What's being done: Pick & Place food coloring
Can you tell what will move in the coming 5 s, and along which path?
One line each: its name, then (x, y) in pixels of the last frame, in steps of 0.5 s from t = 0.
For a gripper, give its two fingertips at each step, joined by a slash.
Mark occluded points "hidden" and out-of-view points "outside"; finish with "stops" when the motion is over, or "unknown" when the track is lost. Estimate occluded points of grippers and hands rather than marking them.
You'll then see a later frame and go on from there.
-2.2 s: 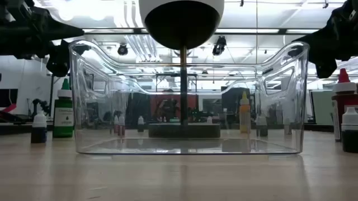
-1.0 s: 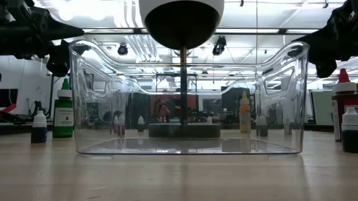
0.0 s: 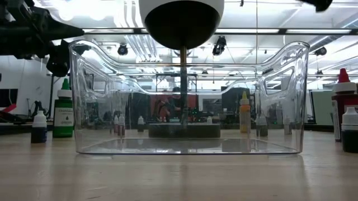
robot's right gripper: outside outside outside (289, 35)/(303, 37) (289, 77)/(301, 77) (283, 95)/(294, 96) (282, 111)/(292, 111) (282, 122)/(291, 121) (283, 123)/(291, 122) (278, 124)/(282, 123) (279, 124)/(282, 124)

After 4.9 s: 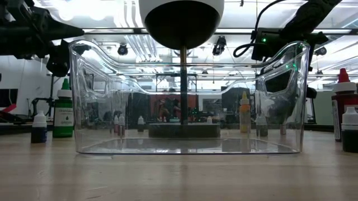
small orange dropper bottle: (284, 126) (284, 126) (285, 124) (282, 102) (290, 70) (295, 50) (299, 30) (280, 22) (256, 35) (239, 58) (238, 84)
robot's right gripper: (279, 124)/(282, 124) (281, 125)/(283, 125) (281, 122)/(283, 122) (280, 108)/(282, 108) (289, 78)/(290, 79) (304, 51)/(303, 53) (305, 25)/(302, 30) (276, 13)/(273, 19) (247, 33)/(245, 37) (234, 56)/(232, 59) (233, 83)/(231, 86)

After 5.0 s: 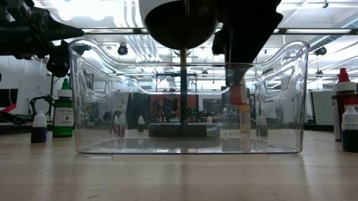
small orange dropper bottle: (238, 84) (237, 95) (239, 107) (241, 119) (243, 124) stops
robot's right gripper: (233, 83)/(231, 86) (232, 93)/(229, 95) (235, 116)/(232, 117) (236, 119)/(232, 119) (234, 109)/(228, 111) (222, 56)/(219, 62) (245, 31)/(248, 40) (293, 43)/(287, 51) (314, 62)/(296, 68) (287, 83)/(271, 86) (264, 98)/(254, 100)

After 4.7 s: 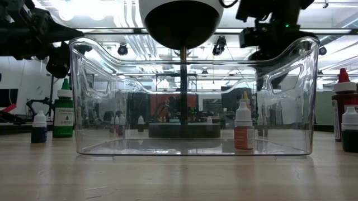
small olive green dropper bottle: (262, 126) (262, 126) (262, 126) (262, 126) (262, 126) (262, 126) (263, 123) (272, 108) (281, 75) (298, 30) (298, 5)
robot's right gripper: (271, 89)/(259, 91) (262, 104)/(252, 105) (263, 116)/(255, 116) (263, 122)/(255, 122) (261, 122)/(256, 122) (263, 125)/(261, 124) (263, 124)/(261, 124) (272, 106)/(270, 106) (281, 73)/(278, 75) (302, 25)/(297, 29) outside

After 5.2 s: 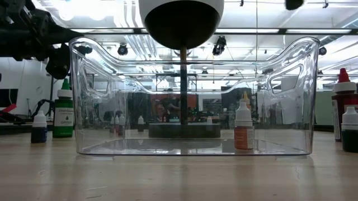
small olive green dropper bottle: (294, 1) (246, 4) (183, 41) (202, 77) (211, 96) (220, 114) (224, 122) (224, 125) stops
robot's right gripper: outside outside/(244, 4) (186, 39)/(186, 43) (203, 74)/(203, 77) (214, 96)/(214, 98) (221, 112)/(220, 113) (225, 120)/(224, 120) (227, 120)/(225, 121) (226, 90)/(223, 95) (235, 40)/(230, 52) outside/(261, 23)

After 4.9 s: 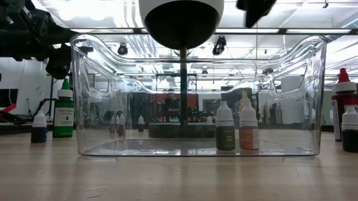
small black dropper bottle: (351, 130) (351, 130) (351, 130) (351, 130) (351, 130) (351, 130) (351, 130) (352, 129) (354, 111) (348, 41) (338, 1)
robot's right gripper: (259, 3)/(247, 28) outside/(316, 20) outside/(335, 64) outside/(340, 98) outside/(327, 119) outside/(327, 124) outside/(335, 127) outside/(341, 129) outside/(354, 118) outside/(347, 41) outside

